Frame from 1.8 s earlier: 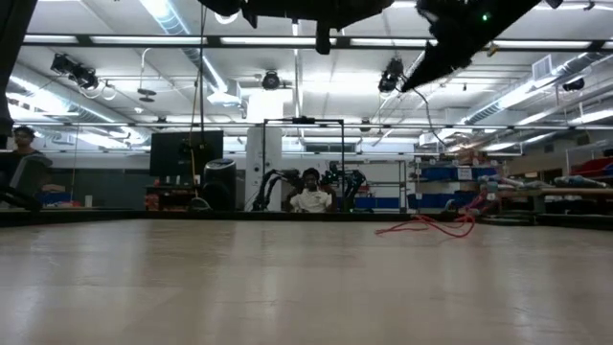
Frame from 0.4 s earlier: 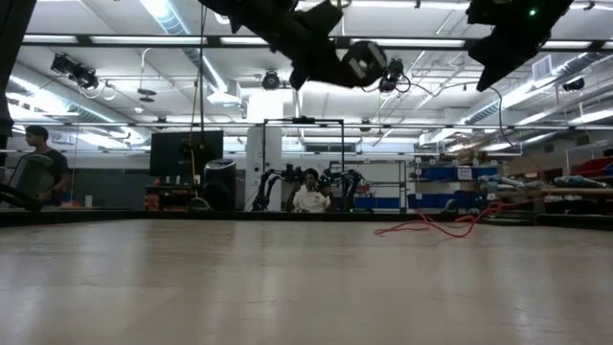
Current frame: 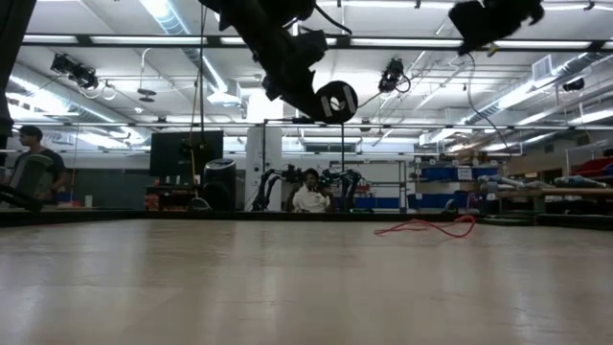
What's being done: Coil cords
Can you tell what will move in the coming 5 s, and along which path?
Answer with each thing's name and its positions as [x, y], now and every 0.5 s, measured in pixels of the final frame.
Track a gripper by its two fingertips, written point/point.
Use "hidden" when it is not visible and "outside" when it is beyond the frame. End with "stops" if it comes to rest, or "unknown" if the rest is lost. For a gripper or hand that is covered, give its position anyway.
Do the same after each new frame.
red cord: [450, 163] [418, 149] [410, 158] [412, 172] [428, 176] [445, 179] [462, 182] [450, 181] [438, 181] [430, 181] [433, 184]
black spool with tape strips: [336, 102] [336, 101] [353, 82] [375, 38] [376, 32] [376, 26] [376, 19] [371, 46] [366, 73] [365, 86] [379, 48]
robot's left gripper: [320, 120]/[320, 120] [320, 119]/[320, 119] [339, 104]/[339, 104] [366, 64]/[366, 63] [375, 44]/[375, 43] [375, 32]/[376, 32] [373, 43]/[373, 43] [339, 100]/[339, 100] [347, 94]/[347, 94] [352, 108]/[353, 108] [370, 75]/[370, 74]
robot's right gripper: [460, 51]/[460, 51] outside outside outside outside [390, 59]/[390, 59] [447, 107]/[447, 107] [440, 69]/[440, 69] [383, 39]/[383, 39] [371, 51]/[371, 51] [379, 70]/[379, 70]

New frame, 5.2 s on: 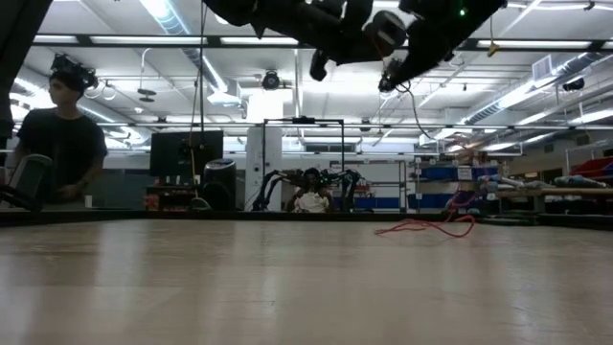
red cord: [434, 185] [431, 186] [429, 187] [428, 189] [427, 192] [428, 192] [430, 192] [431, 192] [432, 190] [427, 181] [422, 172]
black spool with tape strips: [384, 33] [379, 47] [374, 61] [373, 64] [375, 61] [379, 55] [380, 54] [380, 52] [379, 52] [372, 61] [365, 69]
robot's left gripper: [383, 57]/[383, 57] [371, 92]/[371, 91] [364, 90]/[364, 90] [359, 86]/[359, 86] [359, 83]/[359, 83] [361, 76]/[361, 76] [361, 76]/[361, 76] [365, 71]/[365, 71] [361, 77]/[361, 77] [337, 103]/[337, 103] [326, 113]/[326, 113]
robot's right gripper: [391, 85]/[391, 85] [415, 78]/[415, 78] [398, 65]/[399, 64] [427, 91]/[429, 88] [433, 151]/[436, 145] [440, 167]/[441, 161] [439, 171]/[438, 171] [427, 170]/[427, 170] [427, 176]/[427, 176] [418, 121]/[418, 121] [400, 47]/[400, 47]

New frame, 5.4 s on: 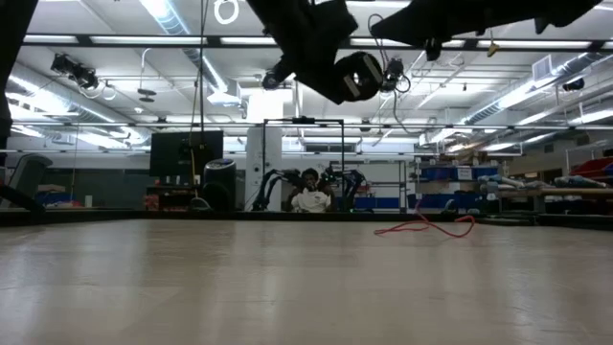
red cord: [418, 165] [417, 163] [417, 161] [418, 165] [422, 169] [431, 172] [436, 174] [437, 173] [438, 172] [440, 168] [442, 164]
black spool with tape strips: [359, 76] [361, 71] [368, 59] [384, 29] [389, 17] [393, 11] [393, 11] [389, 10] [384, 16] [368, 47] [352, 78]
robot's left gripper: [340, 103]/[340, 103] [341, 103]/[341, 103] [358, 86]/[358, 86] [388, 46]/[388, 46] [391, 41]/[391, 41] [391, 38]/[391, 38] [392, 38]/[392, 38] [392, 37]/[392, 37] [395, 27]/[395, 27] [394, 33]/[394, 32] [354, 95]/[354, 95]
robot's right gripper: [372, 31]/[372, 31] [368, 16]/[368, 16] [360, 3]/[360, 3] [365, 10]/[365, 10] [378, 32]/[378, 32] [412, 46]/[412, 46] [429, 110]/[429, 110] [434, 145]/[434, 142] [425, 149]/[426, 147] [439, 157]/[439, 157] [444, 100]/[444, 100]

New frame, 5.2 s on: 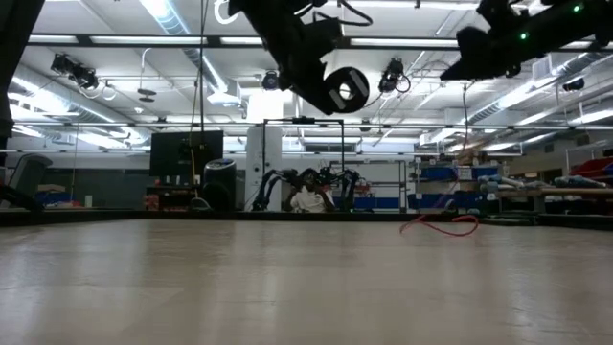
red cord: [443, 163] [433, 142] [413, 123] [411, 111] [416, 118] [421, 125] [425, 129] [430, 132] [431, 149] [435, 153] [414, 135]
black spool with tape strips: [346, 90] [341, 93] [351, 73] [366, 79] hidden hidden hidden [381, 11] [380, 29] [380, 56] [363, 77]
robot's left gripper: [331, 114]/[331, 114] [324, 117]/[324, 117] [335, 98]/[335, 98] [350, 105]/[350, 105] [375, 80]/[375, 80] [398, 19]/[398, 19] outside outside [379, 58]/[379, 58] [379, 72]/[379, 72] [358, 96]/[358, 96]
robot's right gripper: [441, 77]/[441, 77] [408, 26]/[408, 26] [394, 4]/[394, 4] outside outside outside outside [387, 3]/[388, 5] [404, 37]/[406, 38] [439, 59]/[439, 58] [417, 28]/[417, 28]

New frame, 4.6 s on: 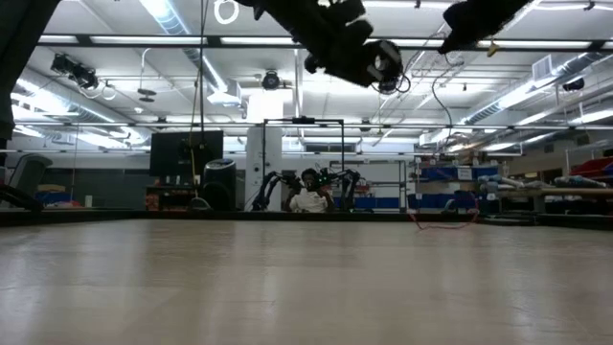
red cord: [436, 153] [408, 130] [385, 117] [375, 117] [393, 112] [422, 126] [411, 168] [438, 162] [452, 156] [456, 153] [456, 150]
black spool with tape strips: [380, 61] [359, 81] [341, 89] [342, 81] [368, 59] [391, 55] [393, 55] [411, 30] [423, 16] [431, 6] [433, 2]
robot's left gripper: [368, 85]/[368, 85] [350, 98]/[350, 99] [326, 106]/[326, 106] [326, 103]/[327, 103] [361, 84]/[361, 84] [385, 79]/[385, 79] [382, 81]/[382, 81] [405, 59]/[405, 59] [422, 44]/[422, 44] [432, 23]/[433, 23] [437, 17]/[437, 17]
robot's right gripper: [440, 51]/[440, 51] [409, 23]/[409, 23] [376, 14]/[376, 14] outside outside outside [485, 79]/[484, 84] [454, 85]/[458, 86] [446, 67]/[450, 70] [434, 78]/[436, 84] [434, 113]/[435, 115]

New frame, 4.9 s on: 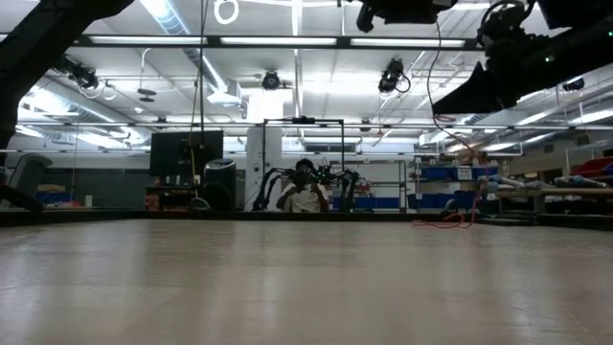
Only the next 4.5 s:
red cord: [456, 149] [457, 150] [457, 149] [457, 148] [457, 143] [458, 132] [459, 122] [458, 120] [454, 132] [450, 144]
black spool with tape strips: [433, 2] [433, 1] [433, 1] [433, 2] [427, 11] [413, 33] [399, 56] [395, 60] [406, 36] [417, 13]
robot's left gripper: [436, 18]/[436, 18] [440, 14]/[441, 14] [434, 25]/[434, 25] [436, 20]/[436, 19] [437, 18]/[437, 18] [426, 44]/[427, 44] [387, 87]/[387, 87] [380, 95]/[380, 95] [421, 56]/[422, 55] [443, 14]/[443, 13]
robot's right gripper: [433, 108]/[434, 110] [438, 130]/[441, 129] [440, 107]/[441, 109] [439, 113]/[440, 114] [439, 125]/[439, 125] [463, 115]/[463, 115] [462, 39]/[462, 39] [420, 2]/[420, 2] outside [407, 3]/[407, 3]

